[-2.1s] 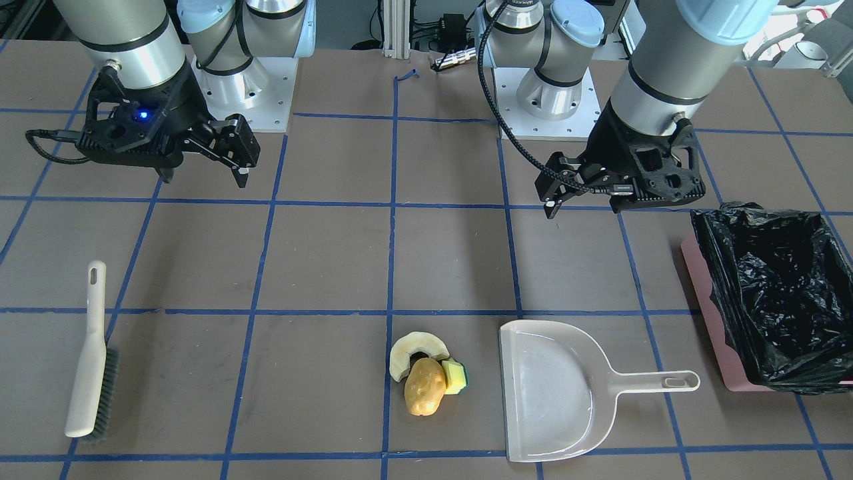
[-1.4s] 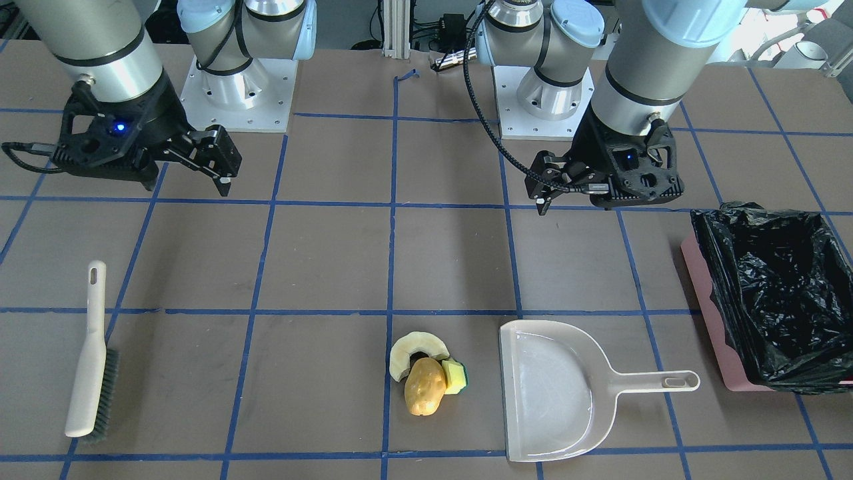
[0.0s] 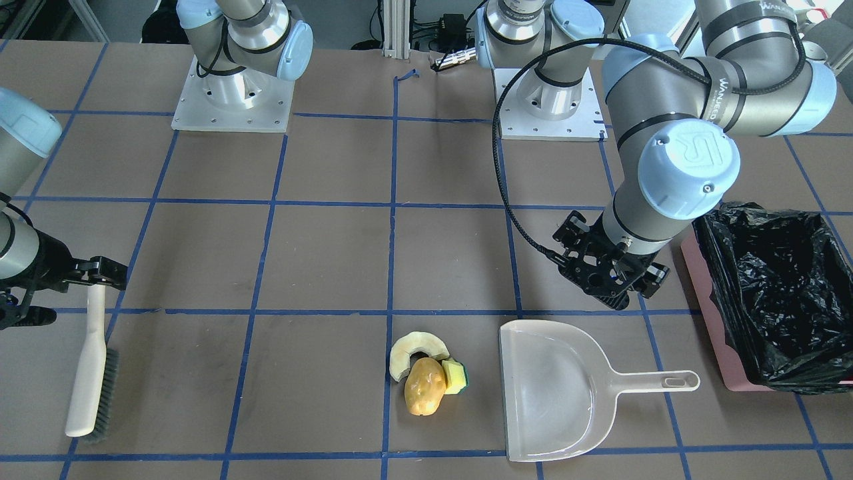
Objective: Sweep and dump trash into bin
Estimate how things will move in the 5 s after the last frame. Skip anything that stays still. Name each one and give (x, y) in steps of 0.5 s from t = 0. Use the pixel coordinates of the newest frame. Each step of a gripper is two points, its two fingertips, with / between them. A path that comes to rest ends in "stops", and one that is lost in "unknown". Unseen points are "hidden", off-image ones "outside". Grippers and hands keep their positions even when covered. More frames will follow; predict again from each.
white hand brush: (91, 367) (91, 367) (91, 367) (91, 367) (91, 367) (127, 361) (173, 353) (218, 346) (266, 336) (315, 325) (364, 313)
robot's left gripper: (618, 289)/(569, 256) (638, 332)/(603, 284) (652, 369)/(622, 316) (666, 398)/(643, 344) (688, 401)/(668, 348) (678, 393)/(661, 342) (676, 409)/(659, 358) (667, 401)/(651, 351) (659, 400)/(646, 354) (649, 401)/(638, 360) (646, 396)/(637, 367)
robot's right gripper: (124, 286)/(70, 288) (126, 291)/(76, 293) (121, 291)/(84, 293) (124, 283)/(87, 288) (121, 285)/(91, 289) (111, 286)/(95, 288) (116, 271)/(99, 272) (211, 250)/(194, 251) (321, 244)/(306, 242) (391, 226)/(377, 224) (403, 223)/(389, 220)

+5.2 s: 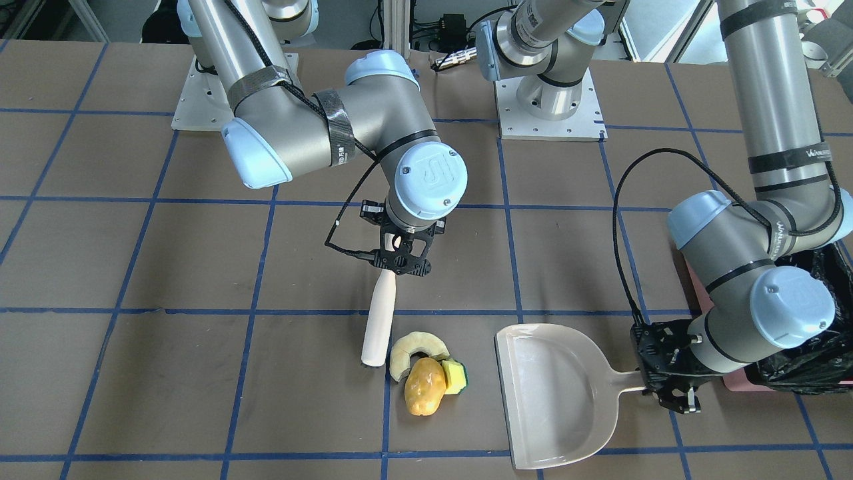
white hand brush: (381, 309) (384, 317) (388, 323) (398, 328) (408, 339) (418, 346) (430, 348) (445, 349) (459, 349) (472, 353) (487, 356)
pale curved fruit slice: (414, 349) (414, 349) (416, 349) (422, 351) (432, 357) (442, 363) (454, 367) (470, 370) (487, 373) (500, 377) (512, 379)
orange-brown potato: (424, 387) (424, 387) (424, 387) (427, 389) (441, 398) (453, 406) (460, 411) (471, 417) (482, 423) (490, 433) (494, 440)
yellow sponge piece: (453, 376) (453, 376) (453, 376) (457, 376) (475, 374) (488, 380) (498, 388) (511, 395) (525, 402) (535, 406) (542, 409)
robot's right gripper: (404, 227)/(391, 224) (411, 243)/(398, 239) (415, 242)/(402, 239) (426, 245)/(413, 242) (437, 258)/(424, 254) (449, 265)/(435, 262) (458, 267)/(445, 264) (467, 269)/(453, 267) (482, 270)/(468, 268) (494, 275)/(481, 273) (505, 277)/(491, 276)

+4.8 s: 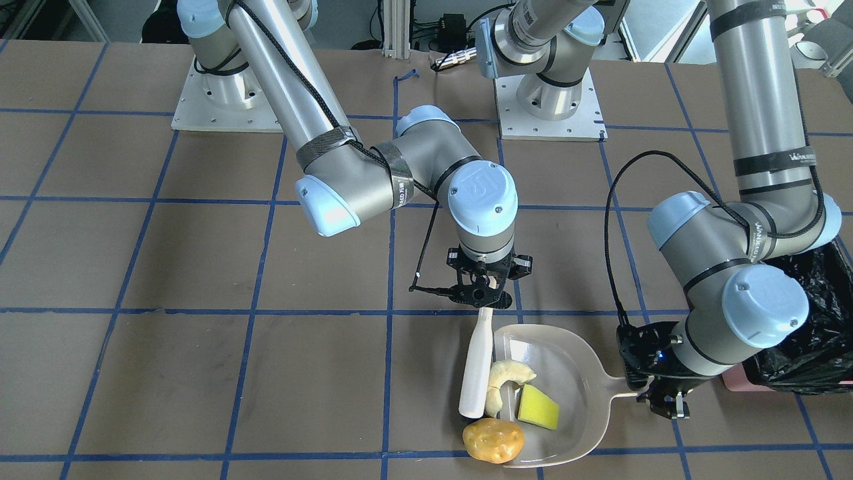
white hand brush: (478, 356) (495, 355) (510, 353) (520, 347) (501, 347) (459, 373) (424, 399) (410, 419) (417, 422) (438, 404) (454, 391)
pale curved fruit slice: (505, 379) (520, 380) (536, 380) (552, 376) stops
yellow sponge piece: (538, 407) (545, 411) (555, 414) (572, 417) stops
robot's right gripper: (499, 277)/(485, 276) (512, 276)/(498, 274) (524, 272)/(511, 271) (532, 265)/(518, 265) (513, 264)/(499, 263) (467, 290)/(453, 290) (440, 308)/(425, 308) (425, 329)/(411, 328) (432, 336)/(418, 335) (451, 316)/(437, 316) (464, 305)/(450, 305)

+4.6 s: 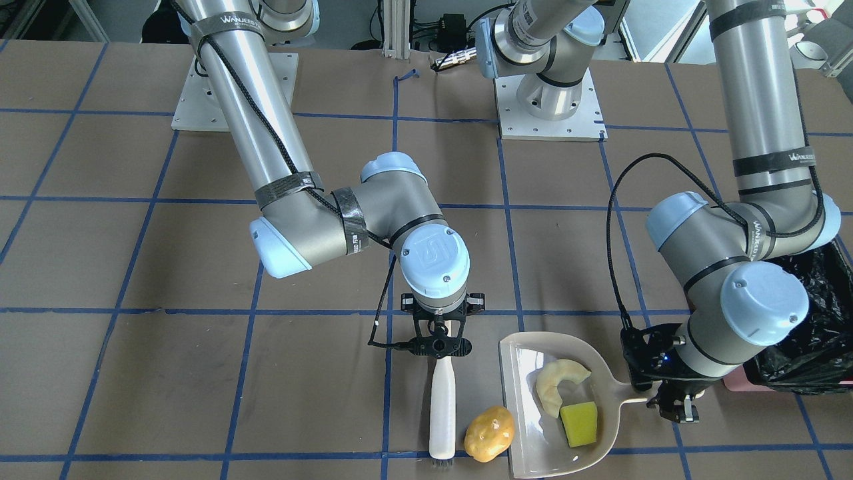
white hand brush: (443, 400) (458, 389) (479, 380) (504, 372) (526, 365) (508, 360) (442, 377) (354, 404) (269, 385) (184, 366) (113, 351)
white dustpan: (566, 401) (563, 400) (560, 400) (559, 401) (558, 401) (555, 402) (553, 403) (552, 404) (590, 392) (627, 380) (669, 361)
pale curved fruit slice: (557, 381) (552, 379) (552, 378) (554, 378) (555, 378) (548, 380) (544, 382) (541, 384) (577, 369) (612, 354) (653, 334)
orange-brown potato: (489, 433) (491, 439) (503, 443) (521, 446) (537, 448) (524, 444) (519, 442) (517, 441) (562, 429) (606, 416) (655, 396)
yellow sponge piece: (578, 424) (574, 422) (571, 421) (571, 421) (570, 421) (567, 423) (565, 425) (564, 427) (604, 412) (645, 398) (677, 387)
robot's left gripper: (649, 405)/(644, 386) (644, 405)/(639, 386) (642, 405)/(637, 386) (641, 405)/(636, 385) (641, 406)/(636, 386) (638, 406)/(633, 387) (634, 408)/(629, 388) (634, 409)/(628, 389) (652, 403)/(645, 383) (695, 378)/(686, 358) (770, 345)/(757, 325)
robot's right gripper: (453, 313)/(440, 313) (468, 302)/(455, 302) (487, 295)/(473, 294) (508, 284)/(494, 285) (532, 277)/(518, 277) (523, 273)/(509, 273) (469, 277)/(455, 277) (386, 305)/(371, 304) (279, 306)/(264, 303) (202, 273)/(188, 271) (146, 264)/(131, 264)

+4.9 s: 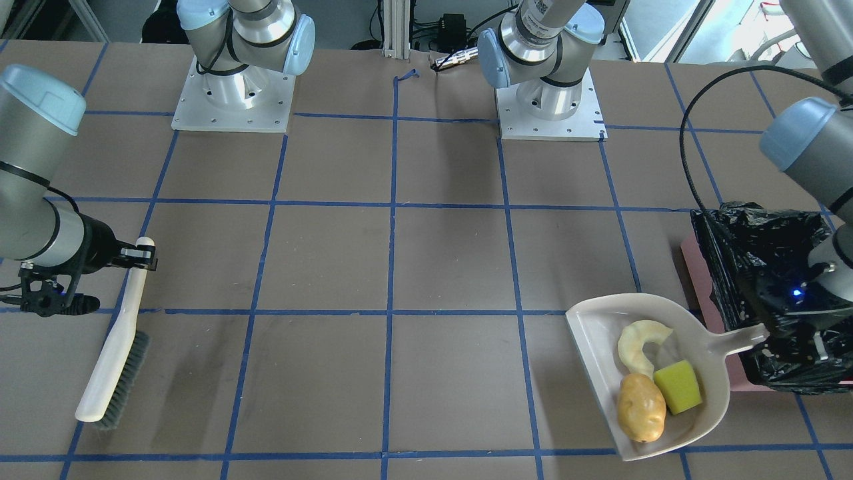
white hand brush: (116, 351) (103, 352) (91, 354) (78, 356) (81, 354) (84, 352) (86, 350) stops
white dustpan: (657, 371) (717, 324) (777, 277) (838, 230) (849, 227) (852, 230) (852, 238) (851, 245) (848, 267) (844, 294) (840, 322)
pale curved fruit slice: (640, 343) (702, 298) (764, 254) (827, 210) (839, 205) (828, 218) (800, 245) (773, 271) (765, 279) stops
orange-brown potato: (641, 407) (706, 356) (772, 304) (837, 253) (844, 248) (826, 256) (791, 275) (755, 294) (746, 296) (747, 291) (749, 287)
yellow sponge piece: (677, 387) hidden hidden hidden hidden hidden hidden (777, 324) stops
robot's left gripper: (750, 354)/(738, 334) (843, 308)/(825, 289) outside outside outside outside outside outside outside outside outside
robot's right gripper: (155, 265)/(140, 264) (115, 273)/(100, 273) (108, 275)/(93, 275) (105, 274)/(90, 274) (108, 273)/(93, 273) (112, 273)/(90, 273) (109, 266)/(53, 265) (76, 223)/(9, 218) (63, 172)/outside (125, 186)/(54, 175) (220, 189)/(151, 176)

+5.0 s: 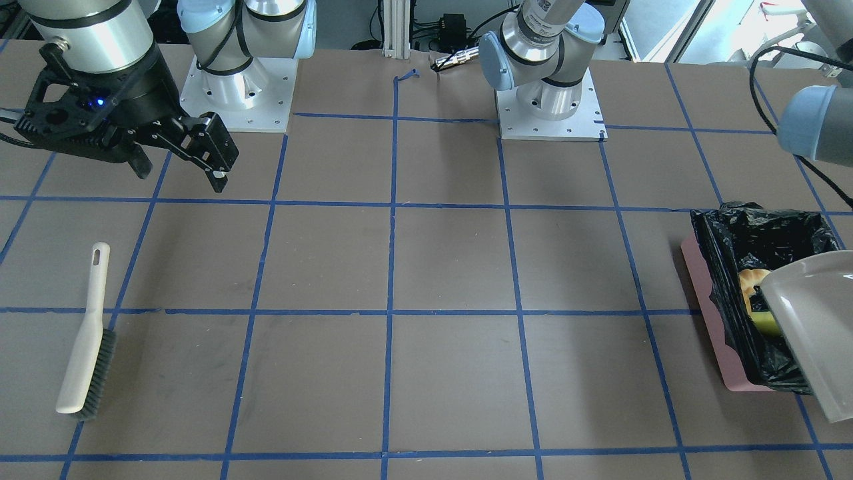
white dustpan: (840, 324) (729, 356) (622, 381) (526, 394) (504, 397) (496, 397) (515, 390) (533, 383) (545, 380) stops
robot's left gripper: outside outside/(841, 306) (710, 352)/(696, 331) (614, 378)/(605, 358) (574, 393)/(567, 373) (579, 397)/(574, 377) (621, 397)/(616, 377) (633, 387)/(627, 368) (627, 380)/(622, 361) (631, 385)/(624, 358) (656, 401)/(641, 356)

